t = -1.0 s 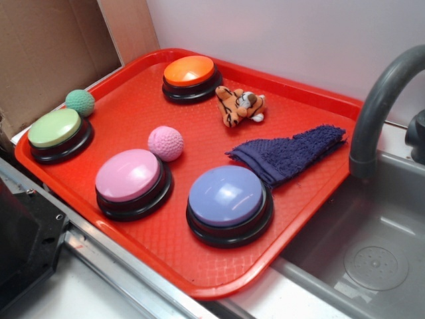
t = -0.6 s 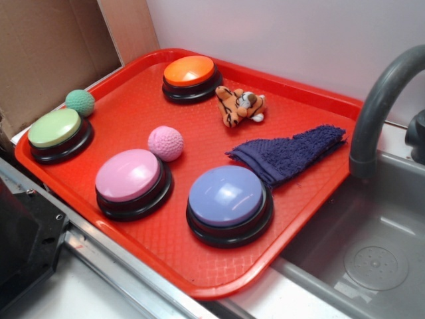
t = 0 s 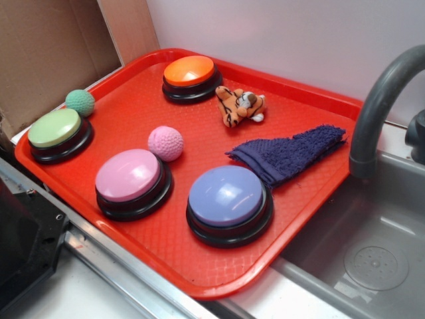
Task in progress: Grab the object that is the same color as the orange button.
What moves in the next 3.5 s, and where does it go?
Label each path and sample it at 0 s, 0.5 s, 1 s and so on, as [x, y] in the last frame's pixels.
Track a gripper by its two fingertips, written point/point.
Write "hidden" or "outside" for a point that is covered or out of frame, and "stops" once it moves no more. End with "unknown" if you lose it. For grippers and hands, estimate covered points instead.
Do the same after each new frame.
orange plush tiger: [240, 106] [240, 106] [240, 106] [240, 106] [238, 106] [235, 107] [234, 101] [219, 79]
robot's right gripper: outside outside outside/[241, 13] [234, 53]/[248, 71] [235, 88]/[248, 110] [229, 117]/[242, 139] [228, 133]/[235, 146] [213, 124]/[219, 133]

